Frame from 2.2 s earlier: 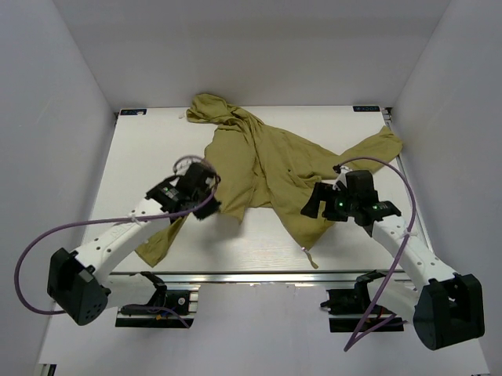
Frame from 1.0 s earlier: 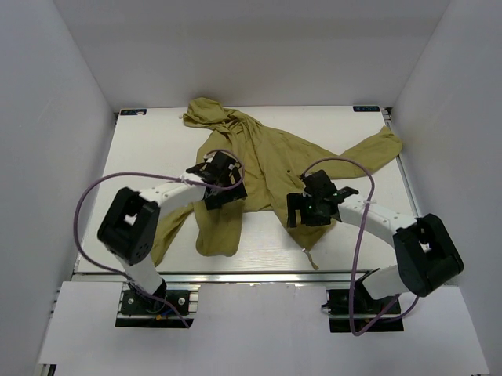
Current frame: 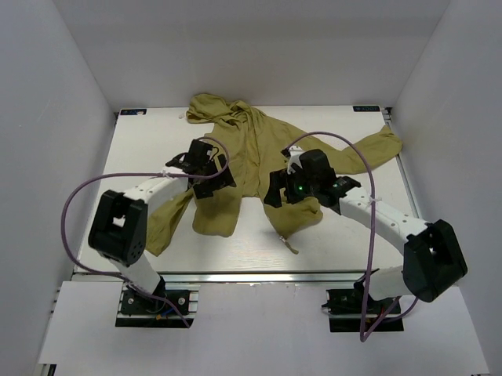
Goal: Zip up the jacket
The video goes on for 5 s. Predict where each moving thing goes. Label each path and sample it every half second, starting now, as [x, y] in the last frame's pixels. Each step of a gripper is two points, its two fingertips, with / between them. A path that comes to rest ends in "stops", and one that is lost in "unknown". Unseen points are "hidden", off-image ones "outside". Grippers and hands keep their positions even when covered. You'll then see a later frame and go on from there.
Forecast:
robot's left gripper: [213, 194]/[234, 185] [205, 197]/[227, 188] [197, 201]/[220, 190] [198, 206]/[221, 196] [203, 210]/[224, 201] [203, 209]/[224, 200] [203, 212]/[225, 205] [213, 219]/[235, 214] stops
robot's right gripper: [265, 201]/[283, 194] [266, 239]/[283, 232] [244, 243]/[259, 233] [256, 229]/[277, 223] [258, 237]/[278, 232] [263, 236]/[275, 233] [266, 233]/[266, 233] [258, 234]/[260, 234] [256, 241]/[267, 236] [255, 240]/[265, 237] [259, 242]/[264, 241]

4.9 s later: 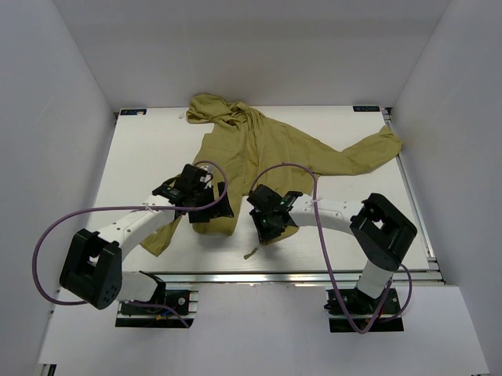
robot's left gripper: [210, 219]/[233, 215] [210, 219]/[232, 215] [210, 219]/[232, 215] [209, 220]/[230, 216] [207, 215]/[228, 212] [216, 225]/[237, 226] [214, 231]/[232, 233] [217, 231]/[233, 233] [232, 234]/[238, 235] [237, 231]/[237, 231] [234, 194]/[234, 194]
robot's right gripper: [260, 241]/[263, 240] [259, 242]/[262, 241] [259, 243]/[261, 242] [261, 244]/[261, 244] [259, 224]/[259, 224] [281, 220]/[281, 220] [286, 224]/[286, 224] [289, 224]/[289, 224] [292, 225]/[292, 225] [290, 224]/[290, 224] [276, 213]/[276, 213]

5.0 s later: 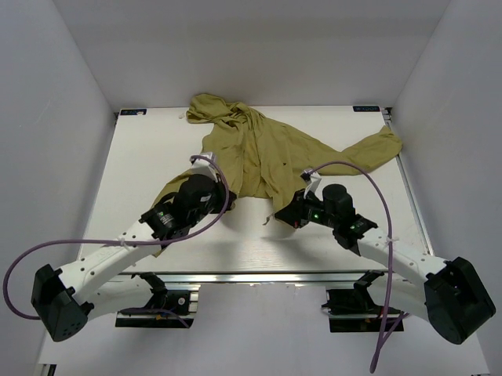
robot's left gripper: [234, 194]/[234, 194] [246, 188]/[246, 188] [258, 194]/[258, 194] [266, 198]/[266, 198] [259, 188]/[259, 188] stops
robot's right gripper: [276, 213]/[276, 213] [264, 208]/[264, 208] [265, 202]/[265, 202] [268, 184]/[268, 184] [274, 192]/[274, 192] [270, 196]/[270, 196] [270, 196]/[270, 196] [270, 193]/[270, 193] stops

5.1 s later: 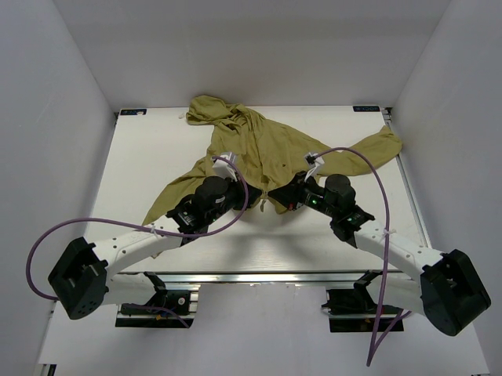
robot's left gripper: [260, 190]/[260, 190] [260, 191]/[260, 191] [260, 191]/[260, 191] [262, 192]/[262, 192] [263, 196]/[263, 196] [267, 203]/[267, 203] [267, 207]/[267, 207] [265, 214]/[265, 214] [264, 210]/[264, 210] stops
robot's right gripper: [269, 192]/[269, 192] [269, 195]/[269, 195] [268, 193]/[268, 193] [268, 193]/[268, 193] [269, 191]/[269, 191] [270, 192]/[270, 192] [270, 195]/[270, 195] [271, 200]/[274, 199] [274, 203]/[288, 197] [270, 227]/[283, 202] [263, 235]/[274, 211]

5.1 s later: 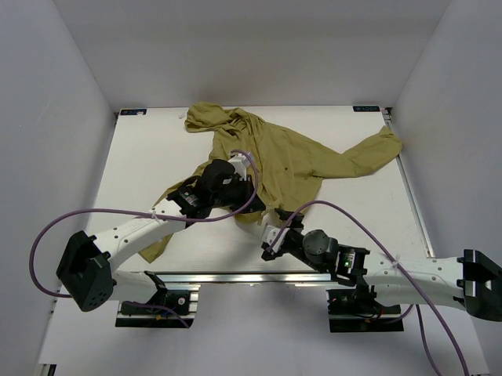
olive green hooded jacket: [260, 168] [260, 168] [260, 168] [260, 168] [260, 168] [260, 169] [260, 171] [264, 182] [265, 187] [266, 187] [261, 191]
robot's left gripper: [265, 206]/[265, 206] [265, 207]/[265, 207] [266, 208]/[266, 208] [266, 208]/[266, 208] [266, 208]/[266, 208] [266, 213]/[266, 213] [262, 219]/[262, 219] [250, 246]/[250, 246] [245, 247]/[245, 247] [236, 256]/[248, 252] [218, 201]/[242, 196]
robot's right gripper: [263, 234]/[274, 209] [256, 225]/[268, 203] [259, 218]/[267, 204] [262, 210]/[262, 210] [272, 199]/[272, 199] [270, 192]/[270, 192] [267, 177]/[267, 177] [268, 144]/[268, 144] [261, 96]/[261, 96] [257, 110]/[274, 104] [298, 100]/[322, 100]

